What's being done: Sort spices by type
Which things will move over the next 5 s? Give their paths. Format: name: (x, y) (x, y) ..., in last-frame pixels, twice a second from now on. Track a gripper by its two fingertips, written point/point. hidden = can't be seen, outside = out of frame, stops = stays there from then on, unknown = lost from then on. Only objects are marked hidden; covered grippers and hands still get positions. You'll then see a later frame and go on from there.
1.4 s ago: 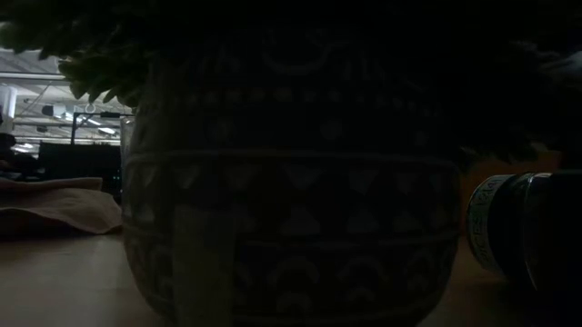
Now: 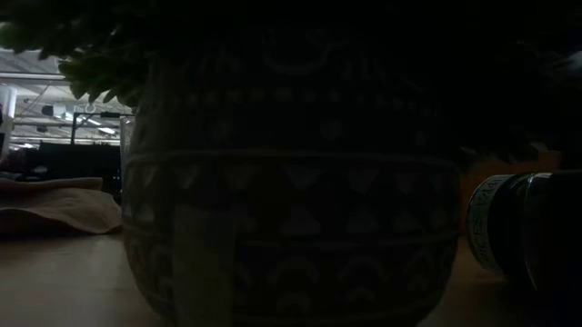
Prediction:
patterned pot with green plant: (291, 150) (291, 150) (291, 150) (289, 150) (286, 151) (283, 152) (252, 148) (239, 145) (242, 145) (236, 145) (236, 145)
dark spice jar with labelled lid: (540, 231) (540, 231) (540, 231) (540, 231) (540, 231) (540, 231) (543, 236) (559, 242) (569, 245) stops
left gripper: outside outside outside outside outside (468, 162)/(537, 168) (471, 180)/(543, 182) (481, 208)/(541, 212) (492, 216)/(538, 224) outside outside

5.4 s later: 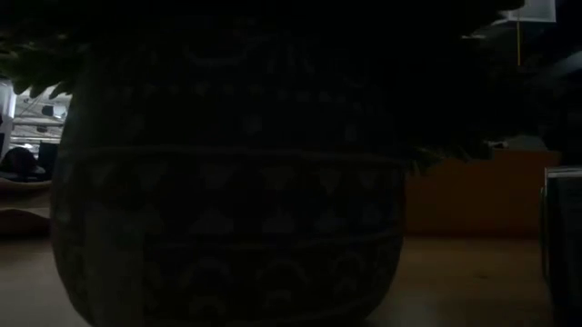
dark spice jar with labelled lid: (569, 245) (569, 245) (569, 245) (569, 245) (569, 245) (569, 245) (569, 245) (571, 237) (570, 229) (560, 220) (549, 200)
right gripper: outside outside outside outside outside outside outside outside (578, 262)/(580, 241) (562, 253)/(578, 236) (539, 230)/(573, 219)

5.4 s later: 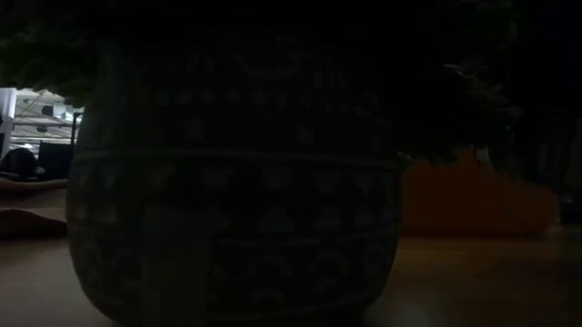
dark spice jar with labelled lid: (542, 158) (527, 148) (503, 111) hidden hidden hidden hidden hidden hidden hidden hidden
right gripper: (533, 182)/(566, 177) (526, 177)/(555, 171) (502, 134)/(530, 131) (465, 110)/(496, 110) (467, 142)/(499, 142) (473, 170)/(507, 170) (470, 172)/(509, 172) (464, 158)/(509, 158) (458, 144)/(509, 144) (452, 120)/(507, 120) (446, 80)/(501, 80)

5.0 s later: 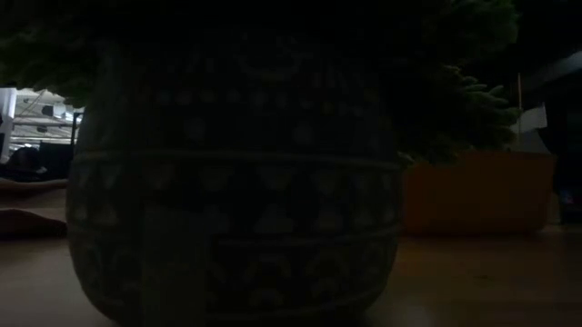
right gripper: (446, 77)/(500, 77) outside outside outside (446, 100)/(500, 100) (459, 130)/(513, 130) (474, 170)/(526, 170) (477, 195)/(519, 195) (478, 194)/(511, 194) (470, 190)/(502, 190) (464, 186)/(496, 186)

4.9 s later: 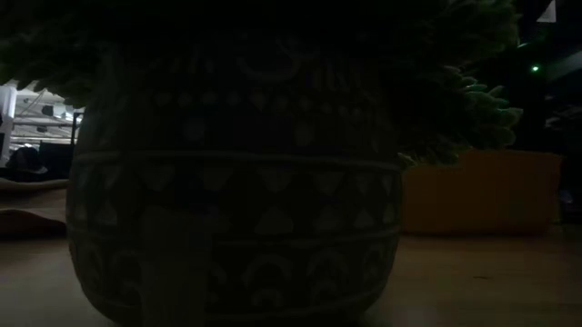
right gripper: (464, 186)/(496, 186) (464, 186)/(496, 186) (467, 190)/(499, 190) (464, 186)/(496, 186) (465, 186)/(497, 186) (464, 185)/(496, 185) (457, 182)/(495, 182) (457, 182)/(495, 182) (455, 179)/(494, 179) (453, 172)/(491, 172) (455, 169)/(494, 169)

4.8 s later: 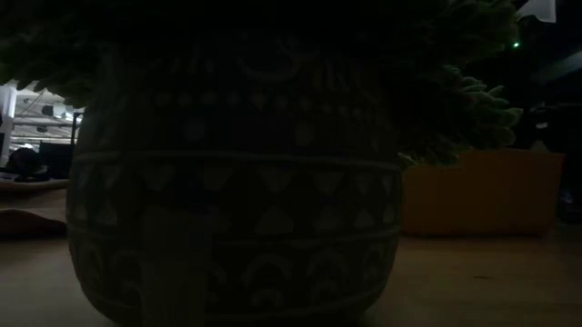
right gripper: (451, 168)/(489, 168) (462, 171)/(500, 171) (462, 182)/(500, 182) (473, 177)/(511, 177) (473, 174)/(514, 176) (473, 171)/(516, 174) (468, 163)/(514, 168) (446, 148)/(491, 153) (436, 145)/(481, 150) stops

